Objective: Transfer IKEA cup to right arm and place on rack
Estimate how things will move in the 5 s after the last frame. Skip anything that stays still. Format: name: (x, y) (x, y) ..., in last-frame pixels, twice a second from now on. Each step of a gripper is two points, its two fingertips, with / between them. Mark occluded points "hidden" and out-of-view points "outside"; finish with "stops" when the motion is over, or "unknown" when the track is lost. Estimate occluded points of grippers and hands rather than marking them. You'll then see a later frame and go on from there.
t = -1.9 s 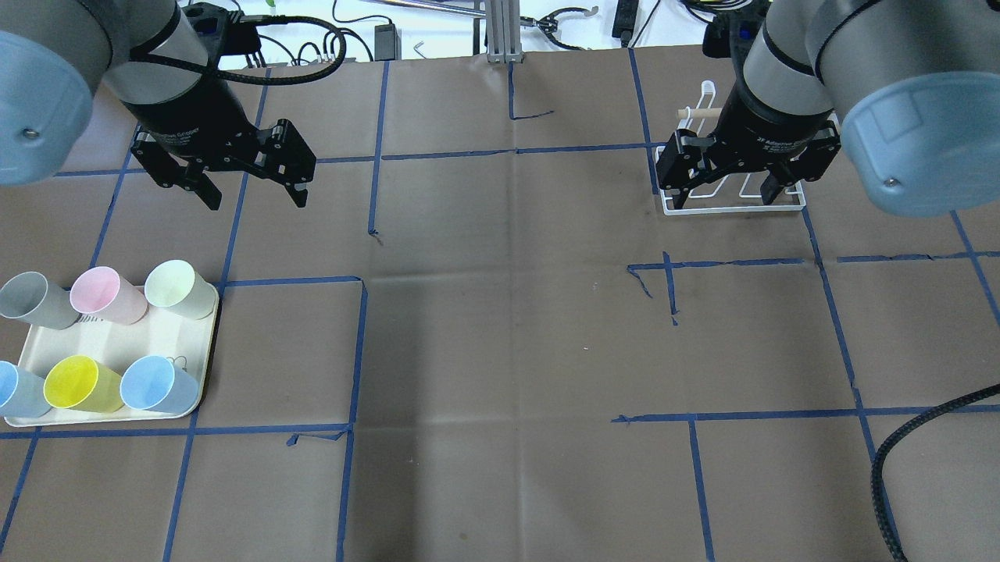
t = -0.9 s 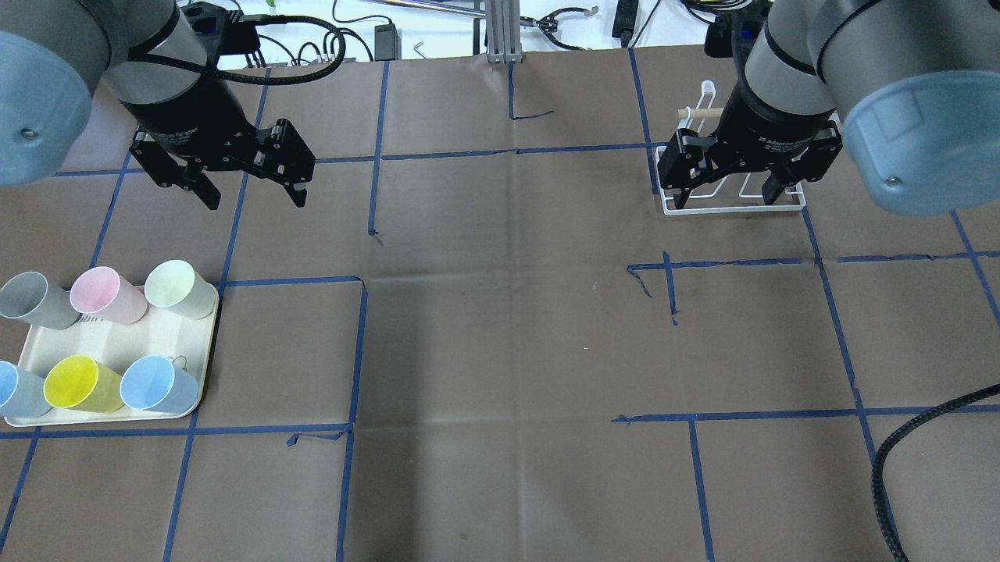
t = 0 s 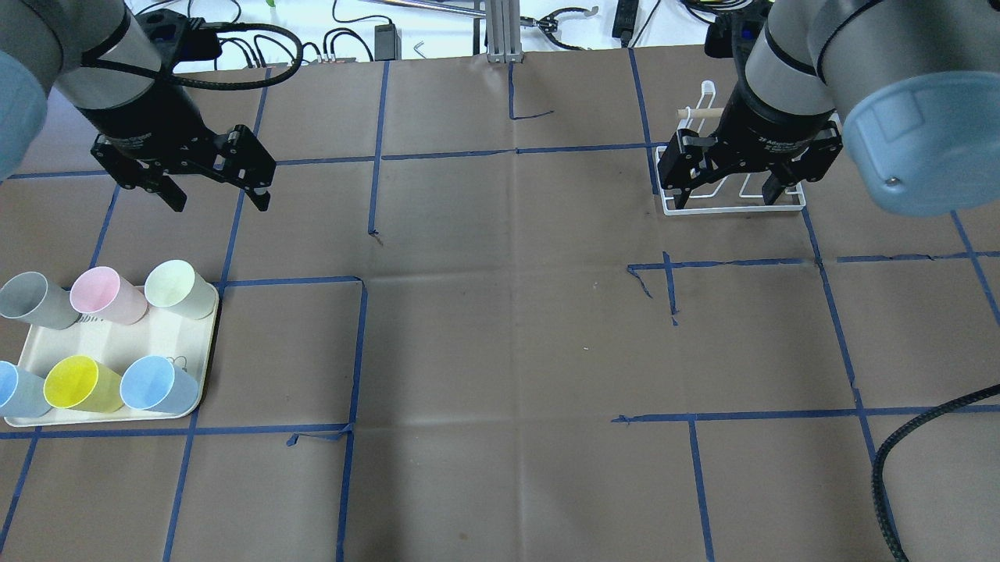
pale whitish-green cup: (181, 290) (181, 290) (181, 290) (181, 290) (181, 290) (181, 290) (181, 290) (180, 291) (176, 291) (158, 282) (130, 249)
robot's left gripper: (185, 205)/(262, 204) (128, 198)/(201, 197) (82, 203)/(149, 203) (107, 224)/(170, 224) (146, 259)/(205, 260) (171, 276)/(226, 277) (163, 291)/(218, 290) (156, 289)/(210, 288) (176, 289)/(200, 288) (182, 280)/(184, 280) (132, 238)/(134, 238)
robot's right gripper: (679, 203)/(760, 200) (680, 203)/(761, 200) (684, 207)/(767, 202) (682, 209)/(764, 205) (678, 213)/(758, 210) (680, 216)/(759, 212) (661, 173)/(737, 172) (617, 86)/(684, 97) (595, 39)/(650, 81) (604, 40)/(633, 102) (602, 73)/(607, 142)

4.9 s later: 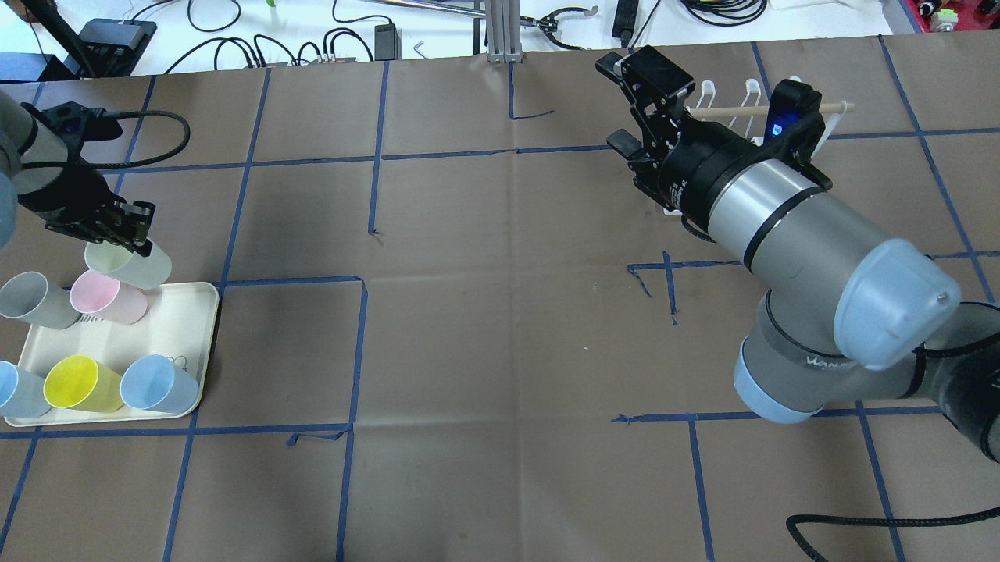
pale whitish-green cup: (128, 262) (136, 202) (176, 130) (241, 56) (298, 45) (364, 76) (418, 101) (467, 113) (494, 125) (518, 136) (525, 139)
robot's left gripper: (146, 251)/(148, 251) (124, 189)/(126, 189) (184, 119)/(186, 119) (244, 49)/(245, 49) (299, 51)/(300, 51) (363, 96)/(364, 97) (419, 126)/(420, 127) (472, 139)/(473, 140) (508, 156)/(509, 157) (521, 163)/(522, 164) (526, 166)/(528, 167)
robot's right gripper: (603, 62)/(612, 132) (600, 81)/(602, 150) (602, 78)/(604, 146) (602, 79)/(604, 147) (602, 77)/(604, 145) (601, 80)/(603, 148) (600, 84)/(603, 151) (598, 103)/(594, 175) (596, 110)/(587, 184) (587, 106)/(585, 178) (568, 120)/(568, 192)

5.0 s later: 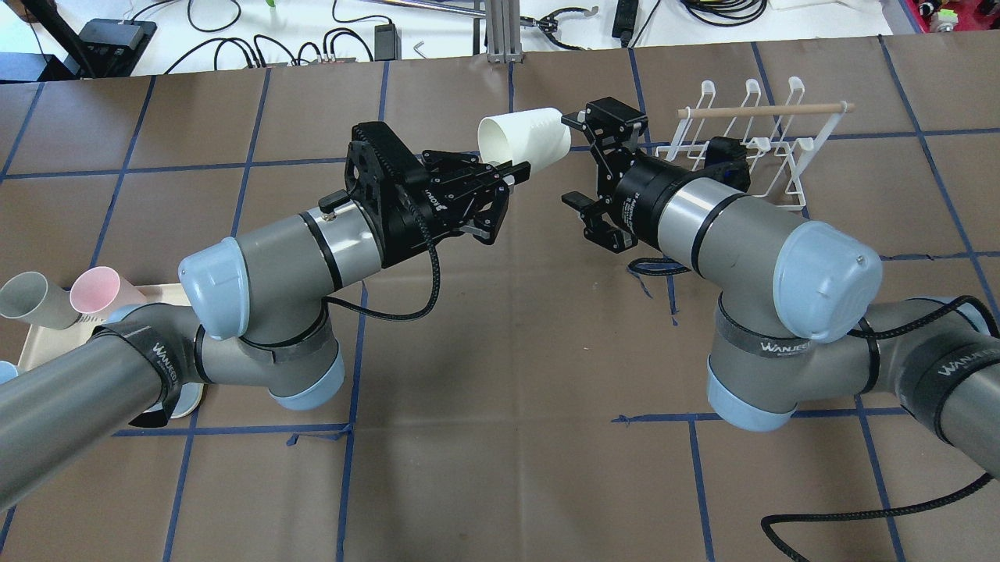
robot's left gripper: (526, 166)/(528, 167) (526, 165)/(528, 166) (526, 163)/(527, 165) (526, 161)/(527, 163) (525, 161)/(527, 162) (525, 160)/(526, 161) (525, 160)/(526, 161) (524, 159)/(525, 160) (516, 150)/(523, 155) (492, 135)/(526, 163) (427, 118)/(477, 154)
robot's right gripper: (568, 120)/(567, 191) (566, 103)/(562, 178) (554, 106)/(552, 180) (541, 106)/(541, 180) (534, 97)/(534, 172) (531, 90)/(532, 164) (530, 93)/(531, 164) (526, 100)/(527, 156) (525, 100)/(526, 154) (525, 99)/(526, 154) (529, 90)/(532, 144)

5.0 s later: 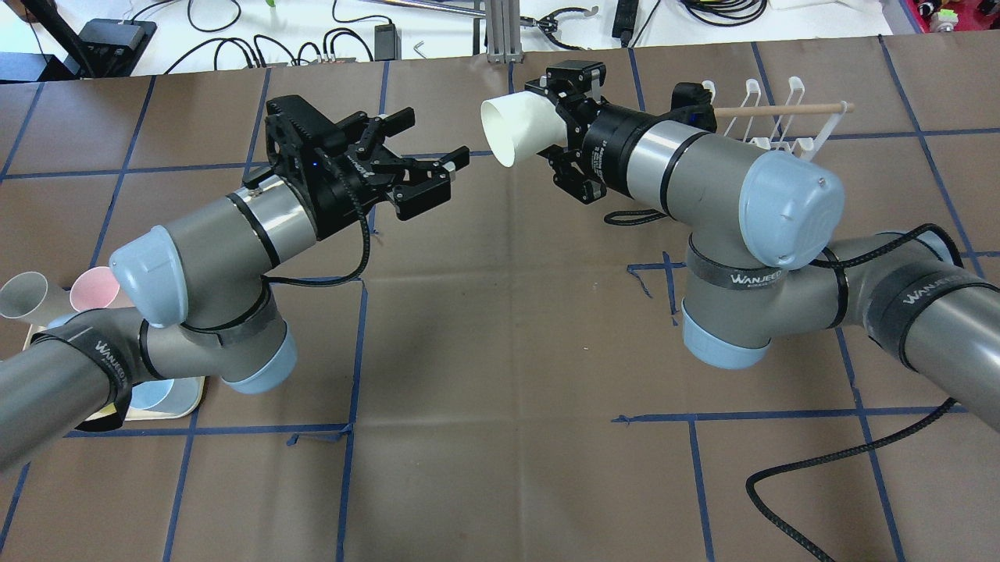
pale whitish-green cup: (525, 125) (602, 103) (678, 80) (730, 62) (730, 50) (731, 38) (725, 45) (715, 61) (705, 76) (702, 91) (700, 105)
robot's left gripper: (418, 116)/(468, 151) (313, 97)/(362, 119) (269, 85)/(319, 88) (281, 122)/(338, 121) (242, 152)/(312, 154) (198, 203)/(278, 205) (151, 228)/(229, 226) (67, 277)/(140, 274) (60, 318)/(129, 318) (95, 348)/(160, 346) (132, 370)/(192, 370)
robot's right gripper: (532, 87)/(536, 141) (592, 52)/(608, 99) (687, 36)/(717, 67) (734, 11)/(776, 27) outside outside (710, 9)/(753, 10) (701, 34)/(742, 35) (687, 56)/(728, 58) (676, 59)/(731, 60) (691, 36)/(749, 38)

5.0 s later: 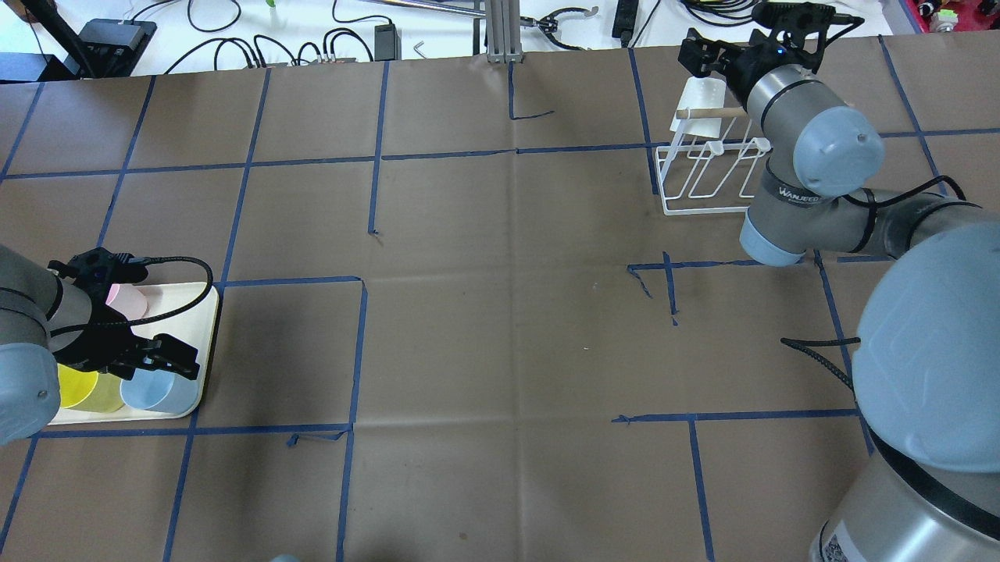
light blue cup: (159, 386) (158, 386) (157, 386) (155, 385) (128, 362) (99, 299) (102, 218) (170, 108) (249, 46) (326, 60) (370, 97)
robot's left gripper: (134, 372)/(194, 371) (150, 391)/(208, 391) (147, 395)/(203, 395) (158, 397)/(178, 397) (146, 370)/(148, 370) (101, 301)/(103, 301) (91, 222)/(93, 222) (173, 98)/(174, 98) (248, 48)/(249, 48) (328, 80)/(329, 81) (366, 121)/(367, 123)
robot's right gripper: (693, 32)/(751, 33) outside outside (647, 18)/(703, 50) (614, 41)/(640, 100) (615, 46)/(623, 114) (614, 48)/(622, 116) (614, 57)/(622, 124) (616, 65)/(624, 132) (616, 70)/(624, 136) (608, 84)/(616, 149)

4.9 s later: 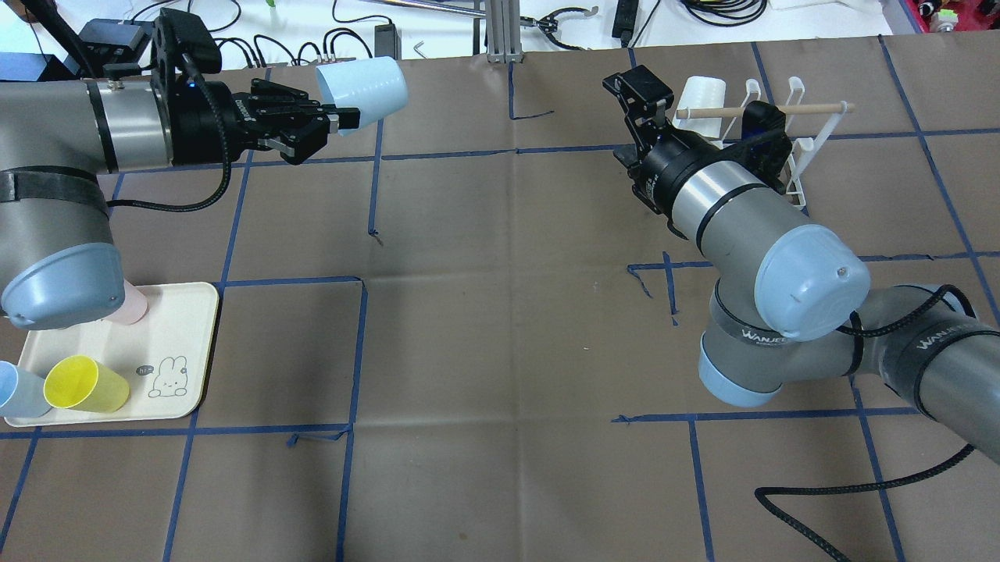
light blue cup: (362, 91) (395, 122) (432, 134) (450, 142) (456, 144) (460, 146) stops
robot's left gripper: (358, 114)/(359, 116) (395, 151)/(396, 152) (430, 164)/(431, 165) (452, 175)/(454, 177) (454, 175)/(455, 177) (459, 178)/(460, 179) stops
robot's right gripper: (611, 81)/(619, 146) (583, 95)/(585, 163) (569, 102)/(565, 172) (551, 109)/(549, 179) (527, 119)/(528, 186) (510, 103)/(513, 175) (498, 112)/(504, 182) (483, 101)/(490, 171) (481, 97)/(488, 168) (480, 101)/(487, 166) (477, 111)/(482, 160)

